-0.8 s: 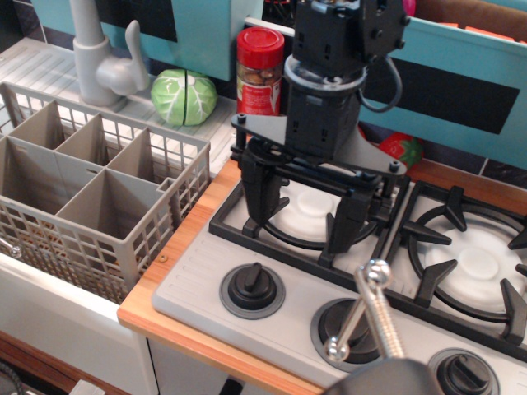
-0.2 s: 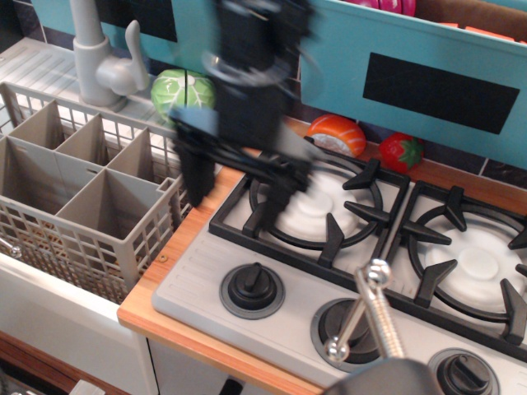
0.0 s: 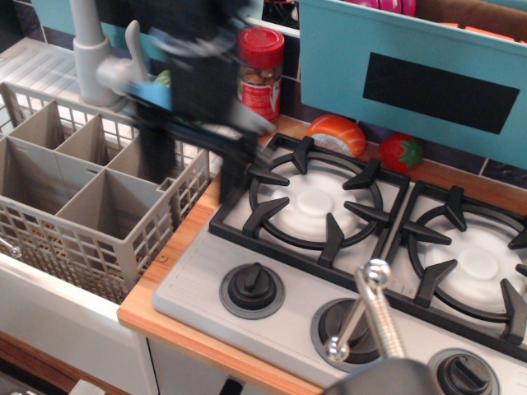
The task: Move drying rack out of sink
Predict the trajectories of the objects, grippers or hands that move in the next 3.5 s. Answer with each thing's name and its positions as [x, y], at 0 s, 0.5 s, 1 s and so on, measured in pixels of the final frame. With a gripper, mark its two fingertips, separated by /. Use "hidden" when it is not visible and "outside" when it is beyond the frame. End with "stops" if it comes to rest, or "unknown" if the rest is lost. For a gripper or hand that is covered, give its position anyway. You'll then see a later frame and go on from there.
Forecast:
grey plastic drying rack: [86, 191] [86, 191] [86, 191] [86, 191] [86, 191] [84, 187] [93, 144] [161, 132]
black robot gripper: [158, 183]/[227, 206] [62, 159]/[113, 179] [45, 191]/[91, 210] [49, 209]/[88, 225] [64, 212]/[86, 223] [77, 212]/[87, 220] [78, 141]/[91, 146] [170, 118]/[183, 122]

